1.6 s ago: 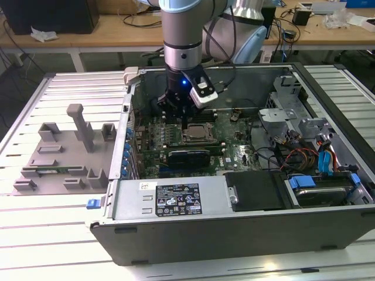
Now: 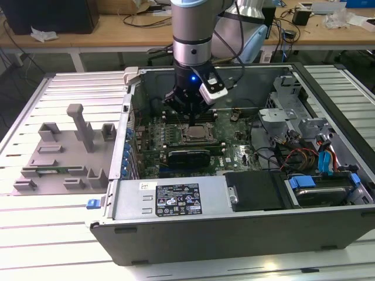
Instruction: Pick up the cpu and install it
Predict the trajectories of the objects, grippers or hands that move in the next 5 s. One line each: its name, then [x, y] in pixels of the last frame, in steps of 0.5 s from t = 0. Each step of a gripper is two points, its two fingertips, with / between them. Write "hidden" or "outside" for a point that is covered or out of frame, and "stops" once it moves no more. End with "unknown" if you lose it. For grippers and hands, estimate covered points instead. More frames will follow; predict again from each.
gripper: [192, 125]/[192, 125] [199, 125]/[199, 125] [199, 125]/[199, 125] [199, 125]/[199, 125] [199, 125]/[199, 125] [192, 125]/[191, 125] [182, 125]/[182, 125] [174, 126]/[174, 126] [171, 123]/[171, 123] [170, 119]/[170, 119] [170, 118]/[170, 118]

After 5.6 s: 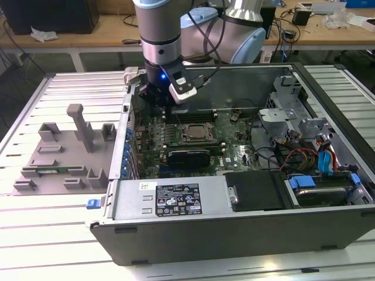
metal CPU socket lever: [178, 118] [178, 118] [179, 118] [181, 118] [185, 118] [188, 118] [192, 118] stops
gripper: [169, 115]/[169, 115] [169, 113]/[169, 113] [172, 113]/[172, 113] [176, 113]/[176, 113] [185, 114]/[185, 114] [186, 114]/[186, 114] [186, 115]/[186, 115] [188, 116]/[188, 116] [189, 116]/[189, 116] [190, 117]/[190, 117] [192, 118]/[191, 118]

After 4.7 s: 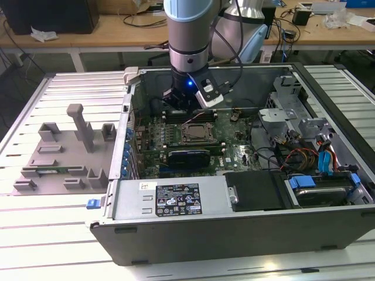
gripper: [191, 118]/[190, 118] [192, 117]/[192, 117] [195, 117]/[194, 117] [195, 118]/[195, 118] [195, 117]/[195, 117] [196, 118]/[196, 118] stops

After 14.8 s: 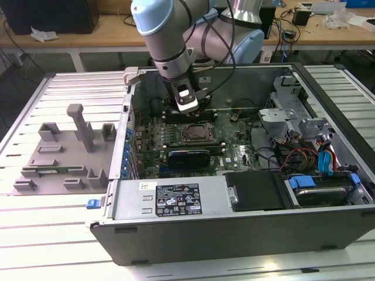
gripper: [197, 122]/[197, 122] [199, 122]/[198, 122] [201, 123]/[200, 123] [202, 123]/[201, 123] [202, 122]/[201, 122] [202, 117]/[202, 117] [203, 111]/[202, 111] [202, 112]/[202, 112] [198, 116]/[198, 116] stops

